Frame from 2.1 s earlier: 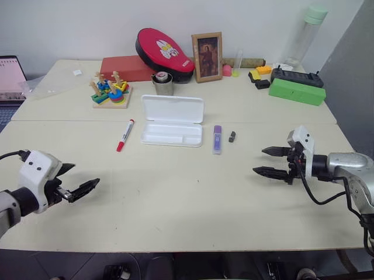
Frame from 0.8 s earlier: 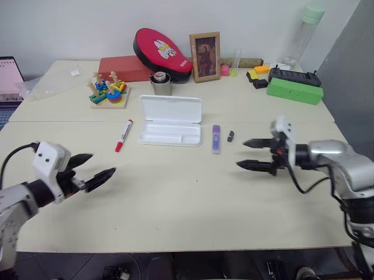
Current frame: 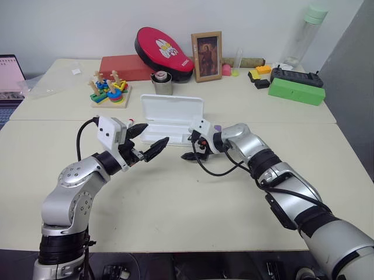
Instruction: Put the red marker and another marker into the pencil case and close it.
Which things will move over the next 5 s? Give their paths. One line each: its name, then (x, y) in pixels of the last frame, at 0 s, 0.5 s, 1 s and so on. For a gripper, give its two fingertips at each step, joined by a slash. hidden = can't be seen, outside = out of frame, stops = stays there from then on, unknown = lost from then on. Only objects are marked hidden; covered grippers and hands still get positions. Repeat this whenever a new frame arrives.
white plastic pencil case: (172, 121) (169, 132) (165, 147) (162, 158) stops
red and white marker: (125, 135) (125, 135) (125, 135) (125, 135) (125, 135) (125, 135) (125, 135) (125, 126) (132, 102) (163, 159) (163, 163)
left gripper: (148, 124)/(169, 138) (143, 131)/(164, 144) (135, 140)/(157, 153) (123, 147)/(145, 159) (94, 148)/(119, 154) (106, 140)/(128, 146) (116, 141)/(128, 145) (121, 132)/(125, 134) (129, 107)/(133, 110) (159, 156)/(160, 164) (168, 139)/(174, 152)
right gripper: (187, 139)/(181, 157) (183, 153)/(180, 165) (181, 168)/(179, 176) (180, 172)/(178, 180) (182, 132)/(176, 156) (185, 105)/(174, 130) (188, 96)/(175, 120) (192, 91)/(178, 115) (208, 90)/(198, 118) (217, 108)/(209, 137) (220, 122)/(209, 144)

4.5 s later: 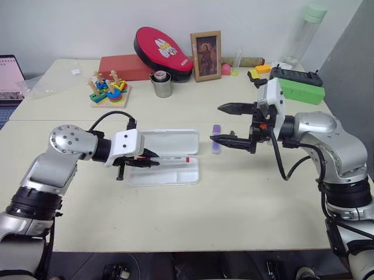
red and white marker: (163, 159) (163, 163) (163, 166) stops
purple marker: (217, 139) (217, 139) (217, 139) (217, 139) (217, 139) (207, 134) (200, 124) (154, 158) (151, 170) (149, 179) (149, 179)
left gripper: (159, 156)/(160, 164) (168, 139)/(174, 152) (177, 121)/(188, 141) (184, 107)/(200, 131) (184, 109)/(201, 132) (180, 109)/(198, 131) (157, 112)/(176, 134) (93, 143)/(116, 164) (88, 148)/(111, 168) (86, 150)/(110, 169) (107, 138)/(129, 158)
right gripper: (217, 108)/(209, 137) (220, 122)/(209, 144) (223, 135)/(209, 150) (225, 147)/(208, 155) (222, 147)/(204, 149) (214, 142)/(208, 145) (209, 131)/(203, 136) (170, 154)/(168, 167) (166, 165)/(165, 175) (160, 168)/(159, 180) (161, 133)/(156, 160)

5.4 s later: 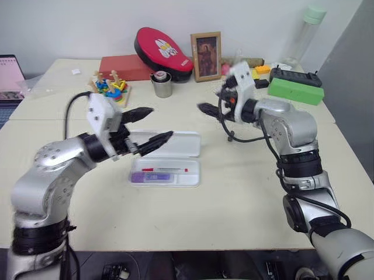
white plastic pencil case: (162, 158) (162, 158) (162, 158) (162, 158) (162, 158) (162, 158) (162, 158) (160, 163) (159, 172) stops
small dark gray eraser: (231, 136) (231, 136) (227, 135) (209, 124) (183, 179) (183, 181) (184, 181) (185, 181) (185, 181) hidden hidden
left gripper: (154, 109)/(174, 132) (180, 107)/(196, 131) (179, 105)/(195, 128) (147, 129)/(161, 153) (143, 139)/(157, 164) (131, 137)/(148, 159) (116, 133)/(136, 153) (105, 131)/(127, 149) (115, 140)/(135, 159) (104, 142)/(128, 155) (72, 152)/(99, 158)
right gripper: (217, 93)/(197, 105) (236, 134)/(221, 139) (231, 135)/(225, 138) (209, 123)/(207, 128) (185, 176)/(183, 181) (182, 160)/(180, 165) (179, 140)/(177, 144) (172, 129)/(170, 132) (179, 166)/(178, 170) (192, 159)/(188, 164) (245, 139)/(233, 151)

